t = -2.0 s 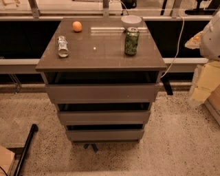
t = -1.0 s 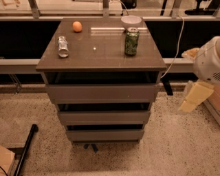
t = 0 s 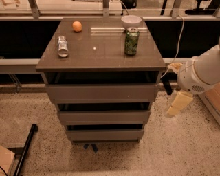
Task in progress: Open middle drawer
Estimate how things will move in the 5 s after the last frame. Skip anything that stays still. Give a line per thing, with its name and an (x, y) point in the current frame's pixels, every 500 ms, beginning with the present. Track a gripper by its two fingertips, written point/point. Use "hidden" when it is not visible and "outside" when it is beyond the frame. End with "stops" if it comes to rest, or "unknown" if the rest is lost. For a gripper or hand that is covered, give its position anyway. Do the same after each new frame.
robot gripper: (168, 66)/(166, 115) (159, 73)/(163, 119) (151, 80)/(159, 123) (144, 86)/(155, 127) (141, 91)/(152, 131) (138, 95)/(147, 134) (137, 100)/(140, 139) (138, 104)/(138, 140) (139, 107)/(136, 141) (140, 107)/(137, 139) (140, 107)/(137, 137)

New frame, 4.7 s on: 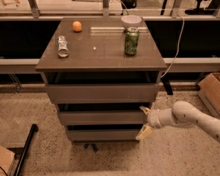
gray drawer: (104, 115) (104, 115) (104, 115) (104, 115) (103, 117) (103, 119) (103, 120) (102, 121) stops
robot gripper: (140, 107)/(137, 139) (141, 107)/(137, 137) (139, 107)/(135, 135) (137, 107)/(132, 134) (136, 109)/(127, 133) (133, 113)/(128, 127) (131, 117)/(128, 126) (130, 118)/(128, 131) (131, 117)/(129, 141) (129, 112)/(125, 142) (125, 115)/(123, 144)

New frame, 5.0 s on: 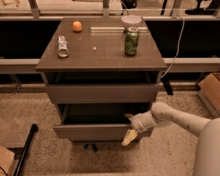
gray drawer: (102, 122) (103, 124) (103, 127) (103, 128) (103, 130) stops
robot gripper: (125, 115)/(123, 144) (127, 122)/(126, 142) (129, 128)/(128, 140) (131, 135)/(131, 139) (134, 139)/(134, 141) (133, 139)/(133, 141) (133, 136)/(131, 144) (135, 130)/(131, 151) (138, 129)/(134, 156) (139, 133)/(135, 158) (137, 138)/(134, 156)

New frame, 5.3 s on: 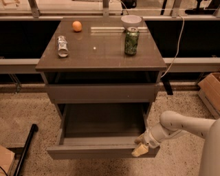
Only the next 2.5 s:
robot gripper: (135, 141)/(133, 154) (133, 143)/(133, 149) (132, 143)/(132, 148) (132, 143)/(132, 149) (131, 143)/(132, 149) (133, 143)/(133, 154)

